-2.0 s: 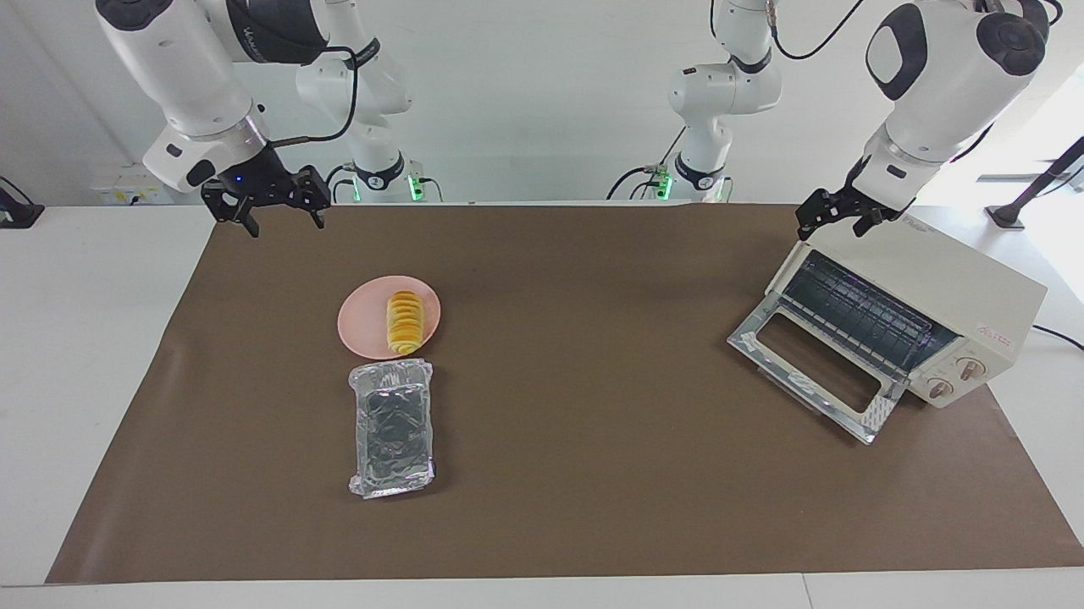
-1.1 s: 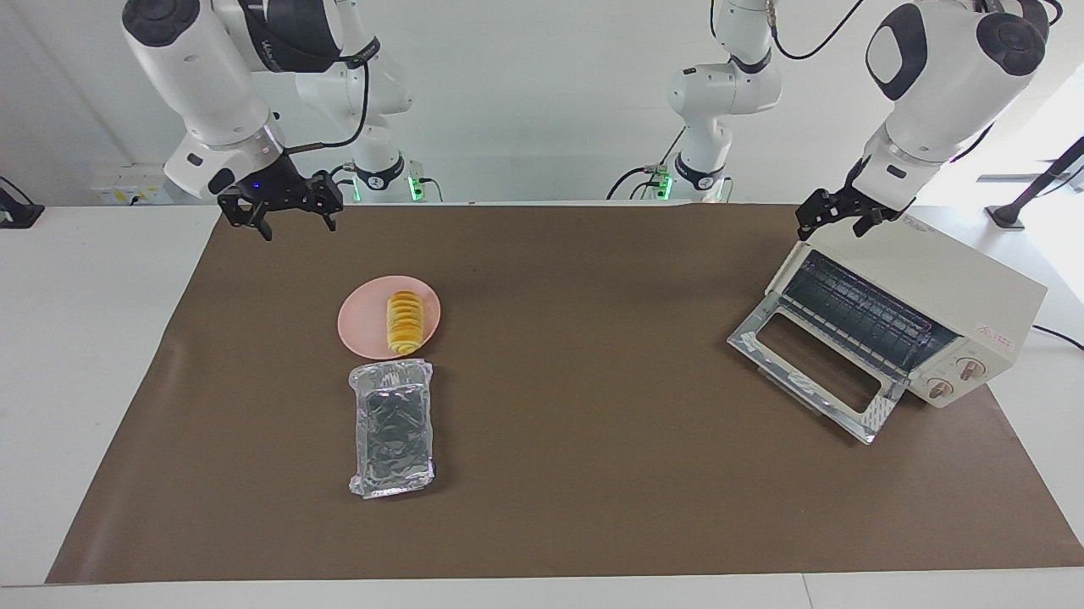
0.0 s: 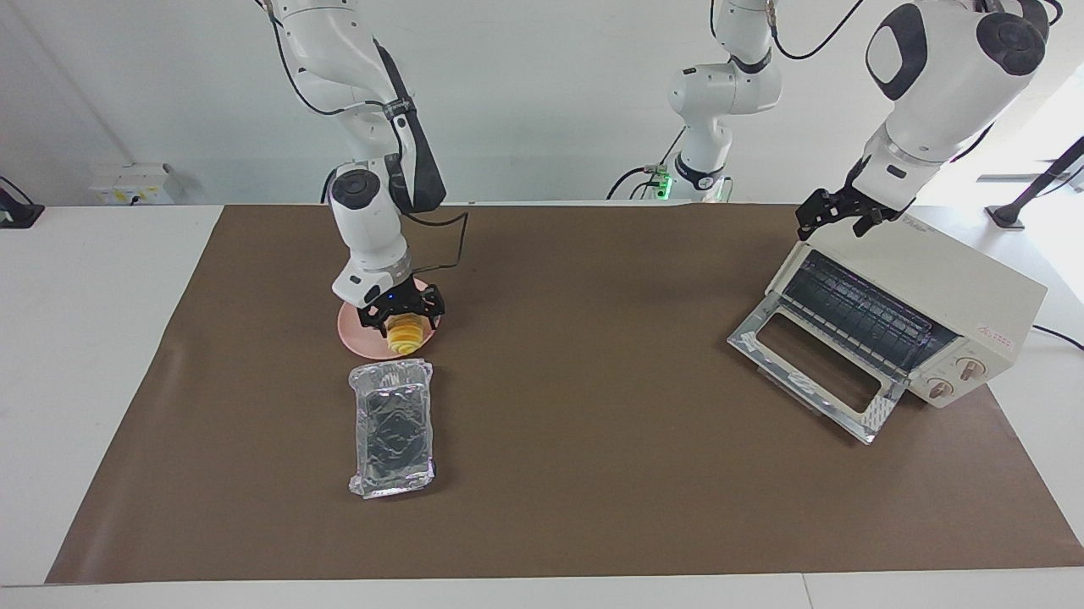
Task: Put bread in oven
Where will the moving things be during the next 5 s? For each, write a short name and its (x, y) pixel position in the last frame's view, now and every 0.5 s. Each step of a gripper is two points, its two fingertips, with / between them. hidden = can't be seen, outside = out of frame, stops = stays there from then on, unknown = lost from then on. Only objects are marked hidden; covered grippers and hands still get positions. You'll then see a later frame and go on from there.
yellow ridged bread: (405, 321) (405, 321) (405, 321) (392, 337) (384, 385) (392, 419) (401, 429) (403, 432) (401, 433) (392, 433) (406, 429)
robot's right gripper: (386, 335)/(431, 328) (394, 338)/(423, 333) (401, 336)/(412, 334) (384, 333)/(392, 332) (372, 394)/(381, 392) (392, 439)/(400, 437) (388, 446)/(412, 441) (358, 428)/(411, 418) (329, 444)/(383, 432) (351, 442)/(378, 436) (366, 438)/(367, 438)

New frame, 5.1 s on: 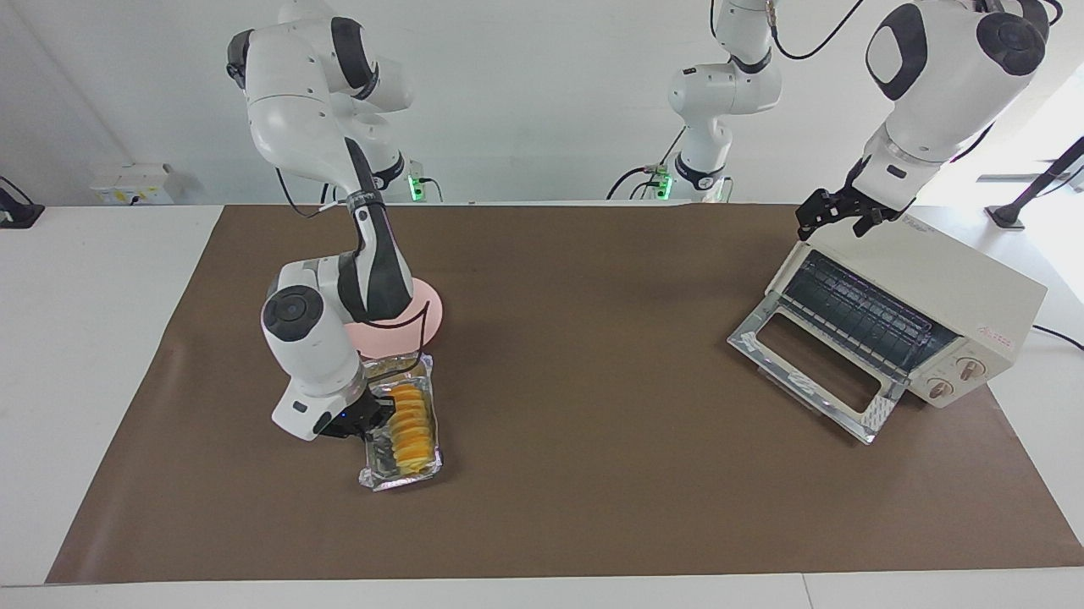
yellow ridged bread: (410, 428) (430, 397) (534, 357) (615, 345) (618, 352) (611, 355) stops
aluminium foil tray: (400, 421) (422, 390) (531, 349) (613, 337) (616, 343) (608, 345) stops
robot's left gripper: (805, 237)/(856, 232) (805, 237)/(856, 232) (805, 237)/(856, 232) (805, 237)/(856, 232) (805, 237)/(856, 232) (805, 237)/(856, 232) (793, 238)/(845, 235) (708, 266)/(762, 268) (591, 337)/(640, 342) (552, 339)/(597, 343) (553, 341)/(585, 343)
robot's right gripper: (366, 438)/(367, 438) (380, 406)/(381, 405) (511, 348)/(512, 348) (573, 343)/(574, 343) (577, 353)/(578, 353) (565, 354)/(585, 351) (486, 336)/(536, 331) (342, 314)/(399, 304) (292, 266)/(351, 257) (264, 232)/(325, 227) (262, 234)/(321, 228)

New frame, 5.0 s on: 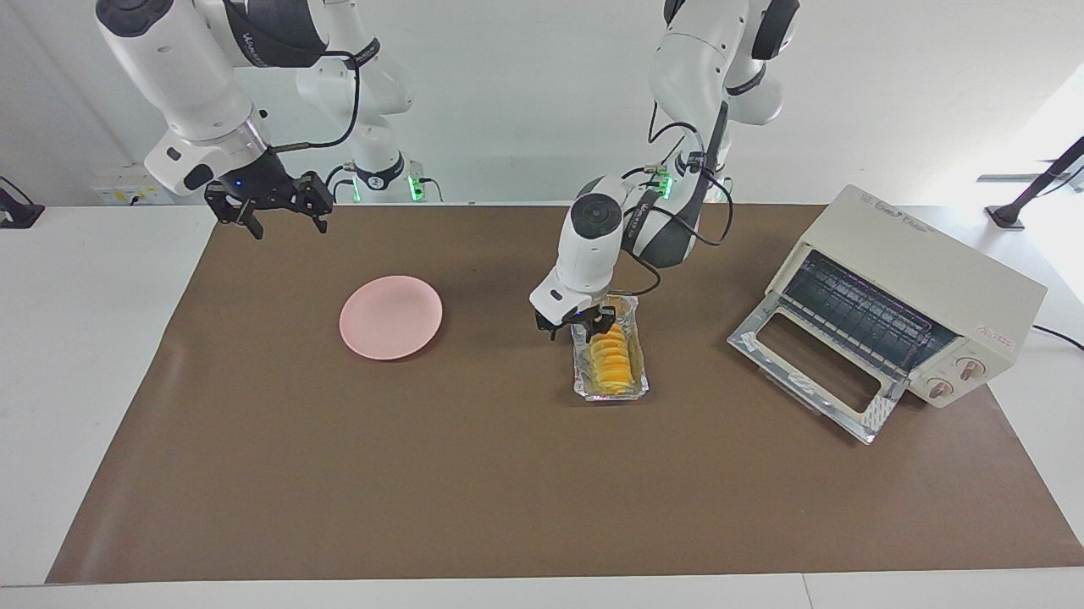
yellow ridged bread: (610, 355) (614, 356) (664, 354) (779, 342) (825, 335) (847, 331) (863, 327) (866, 323) stops
aluminium foil tray: (606, 345) (611, 347) (663, 345) (775, 332) (820, 327) (842, 325) (859, 322) (864, 318) stops
robot's left gripper: (553, 340)/(585, 342) (565, 343)/(570, 343) (609, 343)/(610, 343) (739, 340)/(740, 340) (795, 341)/(795, 340) (812, 345)/(812, 344) (827, 340)/(827, 339) (828, 335)/(828, 334) (831, 327)/(831, 326) stops

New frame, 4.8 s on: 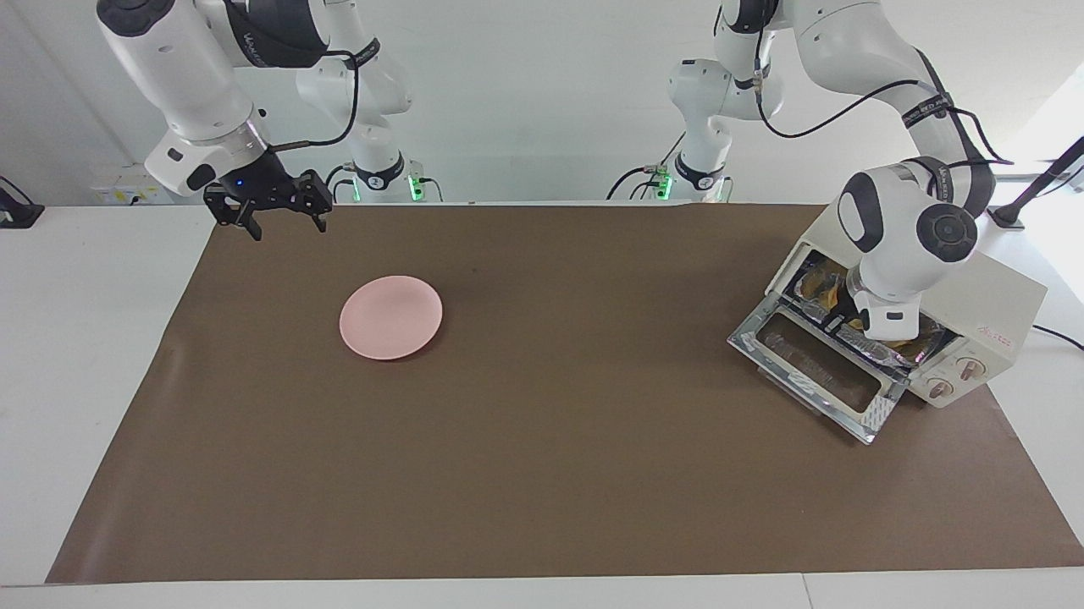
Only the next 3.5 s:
robot's left gripper: (830, 325)/(831, 324) (829, 326)/(831, 324) (825, 337)/(846, 316) (820, 341)/(856, 310) (827, 267)/(876, 250) (814, 232)/(866, 223) (801, 214)/(854, 208) (795, 213)/(848, 212)

